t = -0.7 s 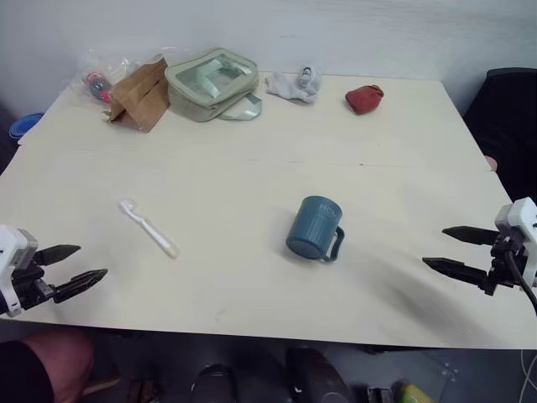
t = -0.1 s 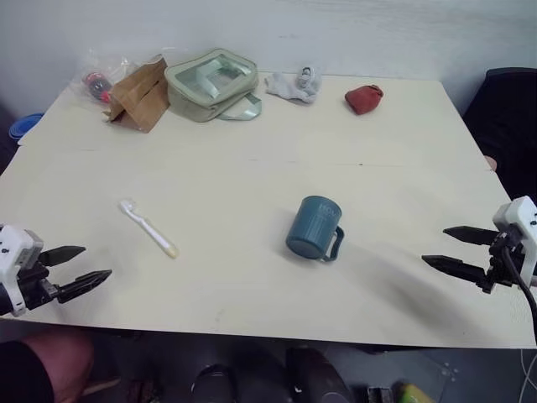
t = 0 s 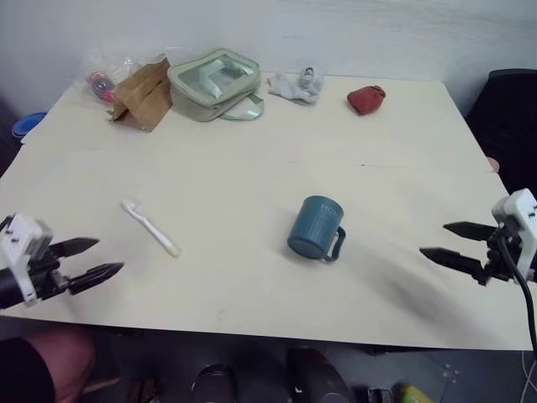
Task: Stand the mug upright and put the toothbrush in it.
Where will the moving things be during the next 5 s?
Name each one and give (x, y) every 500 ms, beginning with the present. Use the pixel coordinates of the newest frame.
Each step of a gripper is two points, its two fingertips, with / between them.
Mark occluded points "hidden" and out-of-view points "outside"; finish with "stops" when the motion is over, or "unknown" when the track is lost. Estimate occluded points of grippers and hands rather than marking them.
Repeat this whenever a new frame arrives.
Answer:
teal mug: (316, 228) (309, 226) (302, 224) (294, 222) (289, 221) (285, 219) (261, 195) (242, 203) (245, 216) (254, 214) (269, 214)
white toothbrush: (150, 228) (141, 231) (132, 234) (121, 238) (120, 238) (119, 238) (120, 238) (114, 241) (111, 242) (123, 236) (139, 229)
left gripper: (99, 240)/(124, 264) (135, 231)/(148, 264) (172, 222)/(172, 264) (201, 214)/(190, 264) (204, 210)/(194, 258) (207, 205)/(198, 253) (187, 199)/(183, 245) (163, 199)/(164, 242) (162, 204)/(168, 245) (145, 206)/(155, 230) (124, 210)/(134, 207)
right gripper: (443, 226)/(420, 249) (399, 228)/(383, 244) (356, 229)/(347, 239) (316, 228)/(314, 233) (307, 214)/(305, 219) (297, 200)/(297, 206) (277, 165)/(275, 171) (266, 170)/(258, 179) (293, 188)/(274, 207) (335, 207)/(321, 242) (351, 210)/(355, 265)

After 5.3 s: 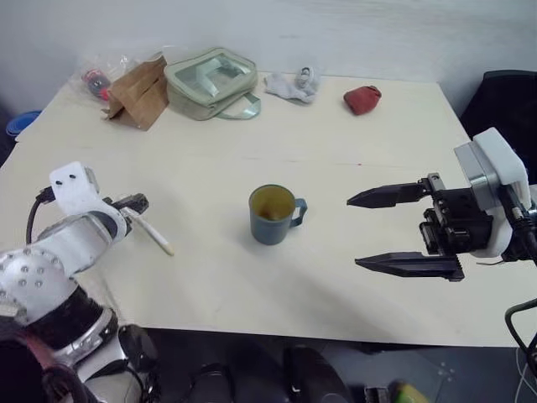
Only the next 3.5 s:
white toothbrush: (144, 227) (143, 228) (142, 230) (185, 198) (274, 141) (282, 163) (290, 184) (295, 197)
left gripper: (127, 216)/(144, 206) (128, 223)/(143, 214) (131, 223)/(141, 219) (183, 185)/(191, 186) (281, 123)/(289, 130) (255, 115)/(266, 131) (228, 106)/(243, 133) (185, 116)/(200, 150)
right gripper: (347, 202)/(355, 261) (349, 201)/(354, 258) (352, 198)/(355, 254) (372, 197)/(366, 244) (392, 191)/(375, 232) (396, 193)/(378, 231) (401, 194)/(382, 230) (409, 197)/(389, 232)

